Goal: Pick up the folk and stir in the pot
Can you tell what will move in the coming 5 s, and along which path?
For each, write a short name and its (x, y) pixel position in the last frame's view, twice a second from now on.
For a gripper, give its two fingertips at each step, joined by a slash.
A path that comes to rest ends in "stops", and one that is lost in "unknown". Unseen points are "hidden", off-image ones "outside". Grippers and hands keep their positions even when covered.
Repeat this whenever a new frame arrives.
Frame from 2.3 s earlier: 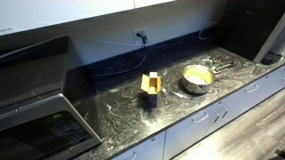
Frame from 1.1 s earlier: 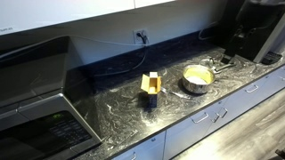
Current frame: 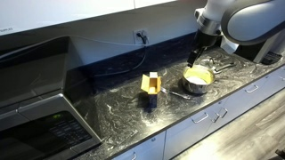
silver fork: (176, 94) (176, 94) (176, 94) (176, 94) (176, 94) (176, 94) (176, 93) (175, 86) (175, 79) (180, 71) (200, 61)
gripper: (198, 55)/(190, 66) (189, 68)/(184, 79) (180, 81)/(178, 92) (177, 84)/(175, 95) (174, 86)/(172, 97) (173, 87)/(171, 98) (171, 91)/(170, 97) (170, 93)/(170, 94) (169, 79)/(169, 80) (175, 69)/(174, 70) (198, 60)/(198, 61)

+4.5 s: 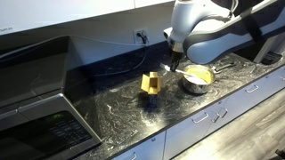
silver fork: (179, 72) (199, 61) (211, 63) hidden hidden hidden hidden (204, 77) (204, 77) stops
gripper: (174, 69)/(174, 70) (196, 60)/(196, 62) (217, 59)/(218, 60) (214, 65)/(215, 66) (206, 70)/(207, 70) (200, 69)/(205, 74) (199, 67)/(206, 79) (207, 69)/(208, 81) (209, 71)/(208, 78) (210, 70)/(209, 77) (210, 73)/(209, 75)

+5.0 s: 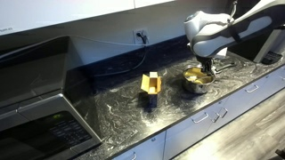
gripper: (210, 73)/(209, 75) (208, 74)/(208, 74) (206, 70)/(205, 73) (207, 69)/(204, 78) (206, 71)/(204, 79) (205, 75)/(205, 77) (203, 72)/(203, 74) (212, 71)/(212, 73) (219, 74)/(218, 76) (216, 73)/(215, 75) (209, 70)/(208, 71)

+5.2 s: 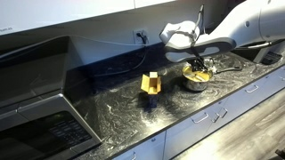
gripper: (206, 70)/(206, 72) (202, 72)/(202, 74) (207, 73)/(206, 75) (214, 72)/(214, 73) (208, 71)/(207, 74) (199, 64)/(197, 73) (191, 61)/(188, 71) (187, 59)/(183, 70) (189, 57)/(183, 68) (203, 57)/(194, 68) (216, 58)/(206, 71)

